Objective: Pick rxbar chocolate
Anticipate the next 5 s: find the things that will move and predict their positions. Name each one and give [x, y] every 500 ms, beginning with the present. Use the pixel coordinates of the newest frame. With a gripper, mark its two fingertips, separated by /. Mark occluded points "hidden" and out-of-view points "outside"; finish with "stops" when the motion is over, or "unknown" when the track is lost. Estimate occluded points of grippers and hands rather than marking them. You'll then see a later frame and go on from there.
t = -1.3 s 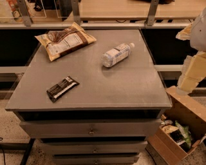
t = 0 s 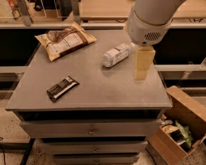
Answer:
black chocolate RXBAR: [63, 89] [63, 89] [63, 89] [63, 89] [63, 89] [63, 89] [63, 89] [63, 89] [66, 92] [63, 89] [62, 86]
robot gripper with yellow fingers: [139, 82]/[127, 34] [121, 86]/[105, 39] [106, 90]/[88, 47] [93, 94]/[72, 55] [83, 97]/[61, 62] [76, 98]/[55, 67] [73, 98]/[53, 73] [73, 99]/[54, 79] [71, 96]/[59, 84] [67, 92]/[60, 84] [67, 90]/[61, 83]

